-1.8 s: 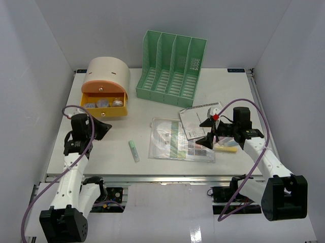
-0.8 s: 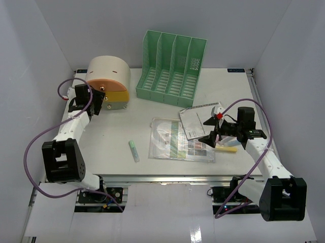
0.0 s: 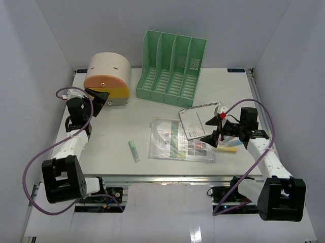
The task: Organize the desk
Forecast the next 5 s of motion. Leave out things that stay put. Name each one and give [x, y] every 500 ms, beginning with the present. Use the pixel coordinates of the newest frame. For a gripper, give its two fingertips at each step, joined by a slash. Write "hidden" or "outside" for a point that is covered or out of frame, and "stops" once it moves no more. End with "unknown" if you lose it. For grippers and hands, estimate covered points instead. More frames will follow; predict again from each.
grey-green drawer: [108, 101] [108, 101] [108, 101] [108, 101] [108, 105] [108, 109] stops
green highlighter: [134, 151] [134, 151] [134, 151] [134, 151] [134, 151] [134, 151] [134, 151] [134, 151] [133, 151] [129, 144] [108, 115]
robot's left gripper: [102, 104]/[108, 93] [114, 115]/[115, 112] [111, 105]/[112, 101] [110, 103]/[111, 100] [110, 114]/[111, 112] [107, 126]/[112, 116] [96, 129]/[106, 118] [124, 146]/[138, 140] [130, 154]/[136, 152] [131, 151]/[135, 150] [108, 117]/[109, 113]
robot's right gripper: [200, 138]/[205, 123] [201, 138]/[207, 123] [202, 138]/[207, 123] [202, 138]/[208, 123] [203, 138]/[208, 123] [204, 138]/[209, 124] [207, 133]/[216, 122] [214, 124]/[228, 117] [217, 124]/[231, 117] stops

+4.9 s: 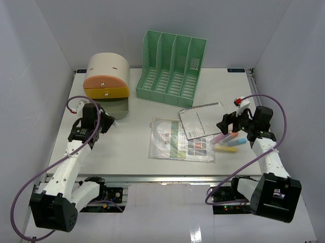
green highlighter: [110, 118] [104, 103] [115, 105] [115, 105] [115, 105] [115, 105] [115, 105] [115, 105] [115, 105] [115, 105] hidden
robot's left gripper: [111, 122]/[114, 118] [105, 106]/[106, 101] [103, 112]/[109, 99] [118, 112]/[128, 110] [118, 110]/[127, 109] [117, 109]/[127, 109] [118, 109]/[127, 108] [116, 110]/[126, 108] [104, 112]/[117, 108] [86, 110]/[101, 104] [72, 112]/[88, 104]
robot's right gripper: [217, 124]/[231, 117] [219, 124]/[232, 117] [216, 131]/[227, 122] [217, 137]/[228, 126] [221, 154]/[224, 140] [220, 149]/[221, 139] [221, 150]/[221, 141] [219, 149]/[219, 145] [211, 133]/[211, 128] [148, 102]/[148, 97] [104, 102]/[105, 97]

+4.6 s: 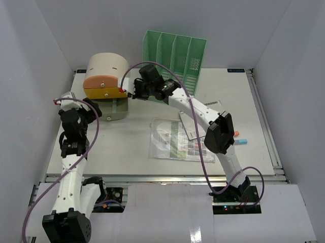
blue highlighter: [236, 142] [236, 142] [236, 142] hidden [236, 142] [236, 142] [235, 141] [234, 140] [223, 137] [203, 130] [195, 129]
robot's left gripper: [80, 111]/[96, 104] [72, 113]/[87, 104] [75, 111]/[92, 103] [109, 107]/[122, 110] [118, 111]/[129, 115] [119, 112]/[129, 116] [120, 112]/[130, 116] [135, 115]/[141, 120] [168, 124]/[175, 121] [188, 122]/[195, 114] [191, 119]/[192, 118]
robot's right gripper: [134, 96]/[134, 92] [104, 101]/[105, 96] [112, 109]/[117, 93] [175, 117]/[175, 99] [227, 150]/[226, 134] [237, 148]/[234, 135] [236, 147]/[234, 138] [234, 145]/[234, 142] [223, 140]/[224, 137] [196, 130]/[198, 127] [191, 127]/[193, 124]

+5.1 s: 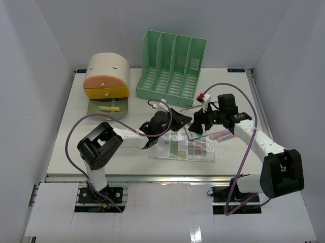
blue highlighter: [194, 129] [151, 120] [111, 119] [121, 142] [122, 143] [122, 142] [122, 142] [122, 144] [121, 146] [121, 130] [112, 106]
robot's left gripper: [190, 119]/[191, 118] [138, 108]/[139, 107] [98, 110]/[98, 107] [99, 108]/[103, 96] [99, 109]/[109, 103] [103, 129]/[109, 117] [113, 155]/[116, 143] [115, 150]/[119, 137] [113, 148]/[115, 143] [114, 136]/[116, 132] [106, 104]/[106, 100]
robot's right gripper: [188, 129]/[194, 123] [192, 136]/[197, 123] [203, 135]/[210, 122] [224, 147]/[222, 132] [228, 144]/[224, 132] [224, 140]/[222, 127] [211, 143]/[214, 127] [209, 145]/[212, 129] stops

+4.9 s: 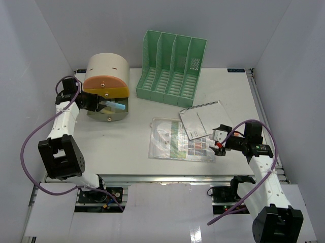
orange highlighter: [229, 136] [229, 136] [229, 136] [229, 136] [228, 136] [226, 136] [222, 135] [202, 132] [191, 131] [190, 130] [165, 119]
robot's left gripper: [106, 105]/[107, 101] [106, 108]/[107, 98] [100, 96]/[108, 88] [111, 113]/[120, 113] [111, 115]/[120, 114] [123, 118]/[128, 120] [152, 126]/[157, 129] [179, 121]/[186, 122] [186, 121]/[189, 123] [187, 121]/[188, 122] [163, 112]/[165, 112]
robot's right gripper: [209, 146]/[213, 130] [211, 147]/[214, 129] [227, 142]/[224, 125] [232, 145]/[227, 132] [230, 144]/[226, 133] [230, 146]/[227, 139] [225, 143]/[224, 140] [191, 131]/[191, 128] [185, 129]/[185, 127] [184, 130]/[184, 126] [189, 132]/[194, 120]

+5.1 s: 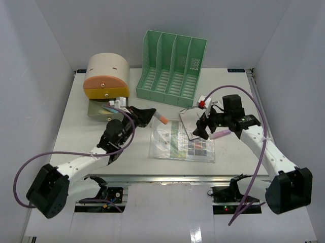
orange highlighter: [158, 116] [114, 110] [110, 112] [113, 112] [113, 112] [113, 112] [113, 112] [113, 112] [113, 112] hidden [113, 112]
pink highlighter: [220, 134] [220, 134] hidden hidden [219, 134] [210, 134] [198, 130] [193, 129] [174, 125] [138, 116] [111, 119]
robot's left gripper: [153, 109]/[154, 109] [97, 106]/[98, 103] [99, 112]/[103, 100] [109, 111]/[116, 107] [142, 133]/[145, 132] [173, 135]/[178, 131] [187, 119]/[192, 115] [187, 121]/[190, 119] [181, 121]/[183, 121] [130, 110]/[131, 109] [100, 109]/[101, 107]
robot's right gripper: [193, 132]/[199, 119] [200, 133]/[208, 118] [213, 143]/[212, 126] [221, 141]/[216, 130] [218, 139]/[217, 135] [207, 136]/[208, 132] [193, 129]/[195, 125] [189, 127]/[191, 125] [181, 131]/[187, 121] [187, 136]/[190, 122] [201, 137]/[205, 126]

